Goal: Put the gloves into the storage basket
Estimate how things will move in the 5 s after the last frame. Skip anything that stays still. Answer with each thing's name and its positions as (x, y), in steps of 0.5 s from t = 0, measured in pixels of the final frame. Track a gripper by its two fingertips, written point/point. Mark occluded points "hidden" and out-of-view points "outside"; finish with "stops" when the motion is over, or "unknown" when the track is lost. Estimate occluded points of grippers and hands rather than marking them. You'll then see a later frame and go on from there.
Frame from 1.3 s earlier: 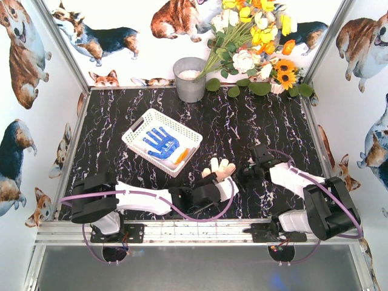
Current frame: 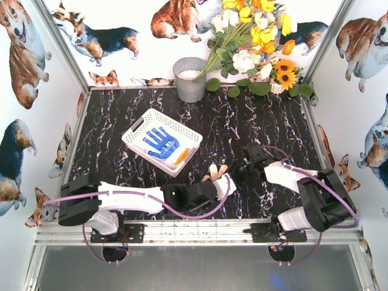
cream glove with red cuff: (213, 184) (205, 170) (189, 148) (169, 140) (156, 138) (156, 138) (157, 139) (159, 138) (161, 137) (163, 135) (165, 136)
robot's left gripper: (216, 193)/(216, 193) (212, 187)/(212, 187) (200, 167)/(200, 167) (175, 158)/(176, 158) (164, 154)/(164, 155) (163, 153)/(163, 153) (168, 154)/(168, 154) (170, 153)/(171, 153) (171, 154)/(172, 155) (175, 154)/(181, 161) (164, 133)/(179, 142)
robot's right gripper: (216, 182)/(220, 187) (213, 168)/(214, 168) (186, 143)/(187, 143) (159, 137)/(159, 137) (147, 136)/(147, 136) (145, 138)/(145, 138) (150, 137)/(150, 137) (153, 134)/(153, 134) (153, 134)/(154, 134) (157, 130)/(157, 130) (160, 132)/(160, 132)

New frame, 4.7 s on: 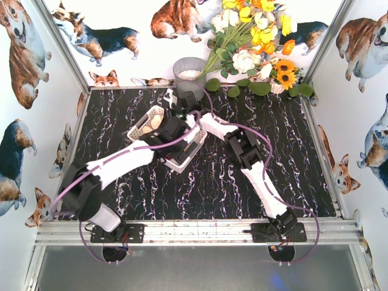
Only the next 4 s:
robot's left gripper: (172, 146)/(184, 156) (158, 130)/(174, 137) (160, 132)/(176, 138) (160, 133)/(175, 139) (158, 132)/(174, 138) (151, 122)/(170, 130) (127, 122)/(149, 122) (104, 147)/(124, 140) (111, 144)/(131, 141)
robot's right gripper: (157, 130)/(158, 130) (161, 130)/(161, 130) (160, 130)/(160, 130) (160, 132)/(160, 132) (160, 134)/(165, 130) (162, 119)/(171, 111) (191, 117)/(208, 109) (255, 142)/(276, 145) (255, 150)/(275, 150)

